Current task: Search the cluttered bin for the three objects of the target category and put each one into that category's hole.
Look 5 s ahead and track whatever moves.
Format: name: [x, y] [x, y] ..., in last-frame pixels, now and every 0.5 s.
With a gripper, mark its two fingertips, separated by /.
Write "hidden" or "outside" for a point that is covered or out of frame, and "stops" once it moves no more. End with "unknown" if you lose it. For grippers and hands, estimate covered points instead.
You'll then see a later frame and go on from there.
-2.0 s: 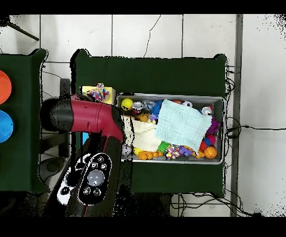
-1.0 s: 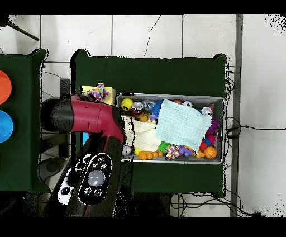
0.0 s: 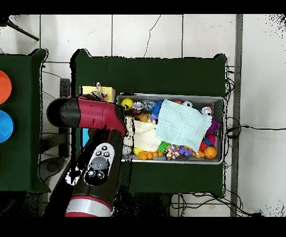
gripper: [100, 99]/[100, 99] [103, 100]/[103, 100] [105, 101]/[105, 101] [98, 102]/[98, 102] [92, 100]/[92, 100] [96, 96]/[96, 96] [98, 92]/[98, 92] [101, 88]/[101, 88] [101, 88]/[101, 88] [99, 96]/[99, 96] [97, 101]/[97, 101]

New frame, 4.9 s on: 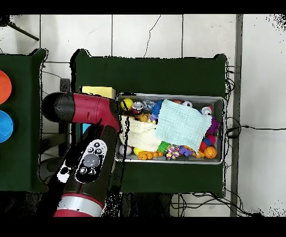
gripper: [98, 100]/[98, 100] [97, 101]/[97, 101] [98, 101]/[98, 101] [99, 102]/[99, 102] [93, 98]/[93, 98] [87, 93]/[87, 93] [93, 95]/[93, 95] [113, 99]/[113, 99] [132, 102]/[132, 102] [138, 104]/[141, 105] [133, 103]/[143, 106]

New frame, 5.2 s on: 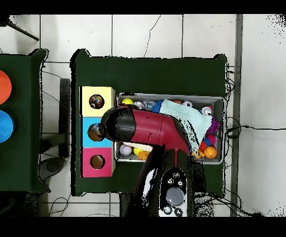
gripper: [133, 108]/[143, 111] [137, 119]/[146, 122] [143, 128]/[152, 131] [146, 134]/[155, 137] [153, 136]/[162, 139] [159, 136]/[168, 139] [161, 137]/[170, 140] [162, 138]/[171, 141] [167, 142]/[176, 144] [170, 144]/[178, 146] [167, 145]/[175, 146]

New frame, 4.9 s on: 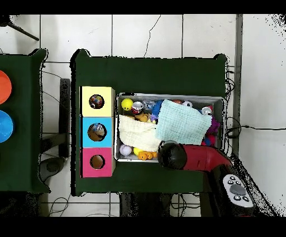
multicolored polka-dot cloth bundle: hidden hidden hidden hidden hidden [172, 152] [172, 152] [173, 151] [172, 147] [170, 140] [162, 139]
gripper: [167, 145]/[175, 146] [164, 145]/[173, 147] [164, 146]/[172, 147] [166, 145]/[175, 147] [169, 148]/[178, 150] [171, 152]/[179, 154] [175, 151]/[175, 151] [174, 150]/[174, 150] [170, 143]/[170, 143] [166, 139]/[166, 139] [157, 141]/[157, 141]

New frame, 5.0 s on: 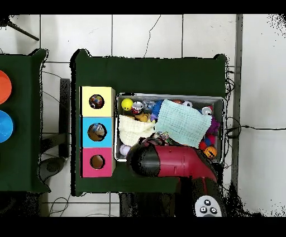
multicolored polka-dot cloth bundle: [162, 139] [147, 135] [130, 132] [112, 127] [103, 114] [99, 102] [97, 96] [97, 97] [97, 95] stops
gripper: [157, 141]/[157, 141] [142, 140]/[142, 140] [126, 137]/[126, 137] [108, 133]/[108, 133] [99, 119]/[99, 119] [95, 107]/[95, 107] [93, 105]/[93, 105] [91, 110]/[91, 110] [96, 107]/[96, 107] [99, 103]/[99, 103] [98, 101]/[98, 101]

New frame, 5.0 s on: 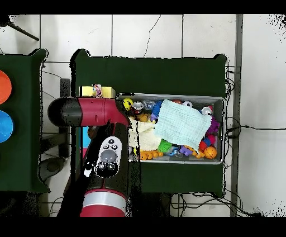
gripper: [98, 102]/[98, 102] [97, 101]/[97, 101] [92, 100]/[100, 101] [92, 101]/[101, 102] [93, 97]/[101, 98] [96, 96]/[96, 96] [101, 96]/[101, 96] [103, 99]/[103, 99] [105, 103]/[105, 103] [105, 104]/[105, 104] [101, 106]/[101, 106]

